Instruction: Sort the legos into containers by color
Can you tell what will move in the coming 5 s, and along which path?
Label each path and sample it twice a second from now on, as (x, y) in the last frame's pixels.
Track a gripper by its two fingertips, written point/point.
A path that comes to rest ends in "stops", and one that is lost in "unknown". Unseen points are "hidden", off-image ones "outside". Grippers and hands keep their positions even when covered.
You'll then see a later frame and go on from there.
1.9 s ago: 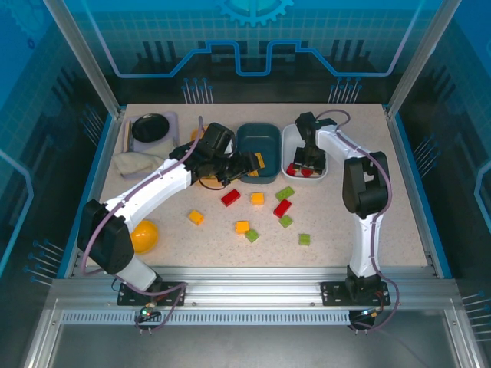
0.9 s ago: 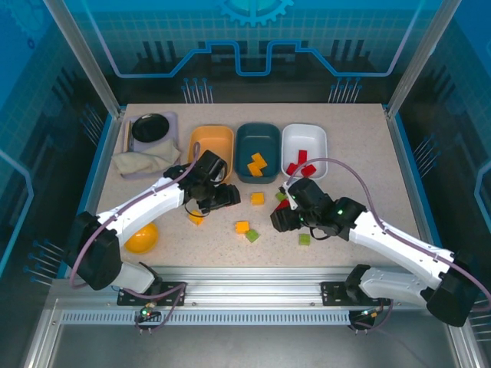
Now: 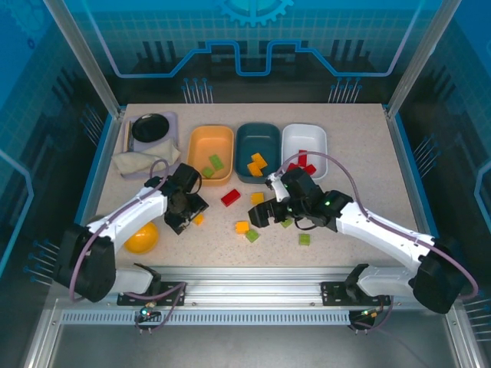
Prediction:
yellow lego brick: (196, 217) (196, 218) (226, 180) (252, 148) (248, 156) (244, 158) hidden (242, 158) stops
robot's left gripper: (184, 227)/(201, 212) (194, 221)/(200, 215) (214, 178)/(221, 173) (246, 148)/(254, 146) (243, 155)/(251, 153) (239, 159)/(254, 157) (246, 155)/(264, 150) (265, 219)/(284, 221) (293, 236)/(313, 241) (297, 239)/(307, 241) (278, 210)/(287, 210)
robot's right gripper: (251, 215)/(273, 206) (247, 210)/(268, 201) (273, 163)/(297, 164) (282, 148)/(305, 154) (285, 148)/(307, 155) (284, 151)/(306, 158) (290, 175)/(314, 176) (309, 200)/(334, 200) (339, 201)/(365, 203) (341, 205)/(366, 208) (322, 201)/(346, 200)

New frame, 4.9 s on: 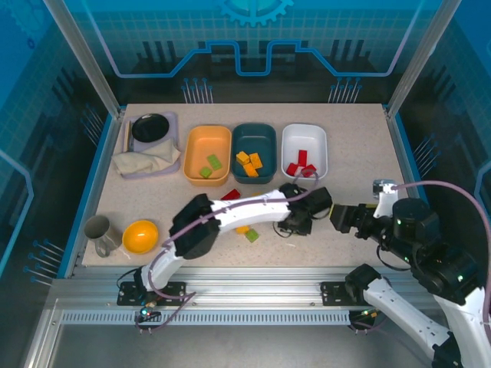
red lego brick: (230, 198) (230, 198) (230, 198) (230, 198) (230, 198) (230, 198) (231, 199) (238, 199) (275, 177) (296, 157) (291, 156)
robot's left gripper: (289, 228)/(298, 230) (216, 168)/(224, 165) (198, 159)/(206, 157) (194, 165)/(208, 161) (185, 163)/(204, 152) (176, 199)/(194, 187) (174, 204)/(192, 192) (175, 208)/(193, 197) (215, 194)/(232, 186) (243, 176)/(260, 168) (252, 186)/(269, 178)
robot's right gripper: (333, 206)/(358, 206) (269, 190)/(292, 186) (239, 170)/(260, 169) (239, 178)/(261, 176) (224, 200)/(247, 200) (218, 195)/(241, 200) (224, 197)/(241, 202) (235, 203)/(243, 205) (274, 165)/(282, 167) (289, 148)/(297, 150) (286, 149)/(301, 153)

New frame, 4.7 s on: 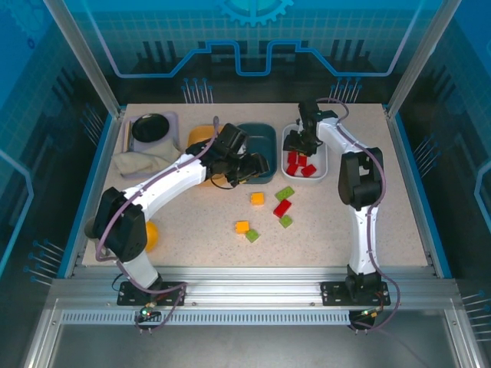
green square lego brick: (285, 221) (285, 221) (285, 221) (285, 221) (285, 222) hidden hidden hidden (199, 153) stops
robot's left gripper: (248, 179)/(265, 171) (259, 200)/(276, 192) (275, 226)/(293, 216) (277, 230)/(291, 222) (277, 228)/(285, 224) (245, 190)/(253, 186) (203, 154)/(210, 149) (198, 151)/(205, 147) (195, 157)/(206, 152) (198, 144)/(215, 137) (185, 192)/(204, 183)
robot's right gripper: (287, 151)/(298, 154) (292, 144)/(309, 147) (306, 196)/(325, 196) (309, 208)/(329, 209) (309, 210)/(328, 211) (286, 208)/(301, 205) (243, 191)/(261, 187) (239, 174)/(257, 173) (240, 177)/(259, 176) (235, 209)/(254, 200) (232, 225)/(253, 219)

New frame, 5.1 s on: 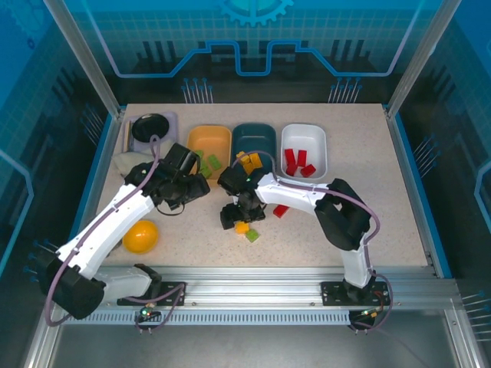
yellow lego brick: (242, 227) (244, 226) hidden hidden (247, 148) stops
robot's left gripper: (183, 198)/(203, 189) (178, 208)/(197, 198) (192, 203)/(209, 193) (208, 187)/(224, 177) (207, 189)/(224, 180) (221, 199)/(238, 194) (243, 233)/(261, 238) (244, 231)/(260, 238) (243, 232)/(257, 239) (243, 225)/(250, 227) (209, 157)/(216, 155)
robot's right gripper: (230, 226)/(250, 221) (238, 228)/(249, 225) (241, 185)/(251, 184) (244, 141)/(252, 141) (240, 146)/(255, 147) (255, 137)/(271, 137) (284, 209)/(305, 207) (292, 216)/(312, 215) (293, 219)/(314, 218) (292, 219)/(312, 219) (256, 196)/(275, 192)

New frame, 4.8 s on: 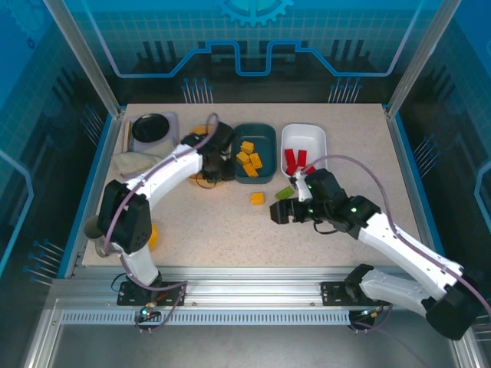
red lego brick: hidden hidden (282, 208) (282, 208) (282, 209) (282, 210) (299, 174) (313, 147) (315, 156) hidden (315, 155)
robot's left gripper: (222, 180)/(230, 179) (206, 146)/(212, 143) (206, 155)/(215, 151) (209, 143)/(223, 136) (213, 176)/(229, 169) (216, 181)/(232, 174) (234, 171)/(249, 164) (245, 162)/(260, 155) (254, 175)/(270, 171) (278, 191)/(294, 197) (275, 189)/(289, 199)
robot's right gripper: (272, 211)/(291, 208) (250, 173)/(270, 172) (264, 181)/(286, 184) (274, 201)/(295, 207) (276, 206)/(293, 212) (280, 206)/(287, 210) (298, 167)/(306, 169) (310, 147)/(318, 148) (304, 146)/(321, 147) (314, 170)/(336, 174) (314, 195)/(337, 200)

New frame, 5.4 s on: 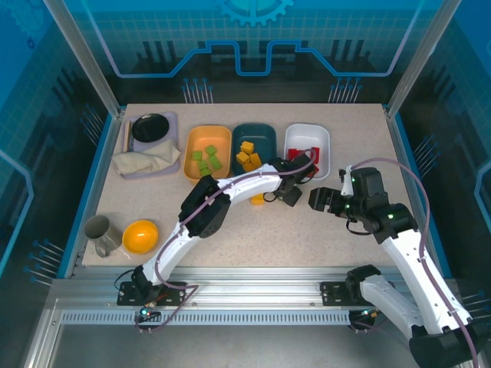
long green lego brick: hidden (287, 196) (277, 189) (218, 152) (216, 146) (221, 150) stops
robot's left gripper: (275, 190)/(289, 199) (283, 193)/(289, 197) (274, 184)/(281, 187) (212, 150)/(219, 148) (216, 146)/(222, 143) (213, 149)/(225, 142) (201, 162)/(216, 150) (183, 202)/(201, 186) (182, 206)/(199, 190) (189, 182)/(207, 166) (201, 158)/(221, 144)
robot's right gripper: (312, 197)/(334, 202) (313, 199)/(335, 204) (311, 198)/(332, 200) (259, 192)/(278, 187) (241, 175)/(260, 172) (236, 178)/(255, 176) (242, 195)/(266, 191) (251, 203)/(268, 200) (254, 202)/(264, 200) (249, 165)/(259, 165) (251, 132)/(260, 134)

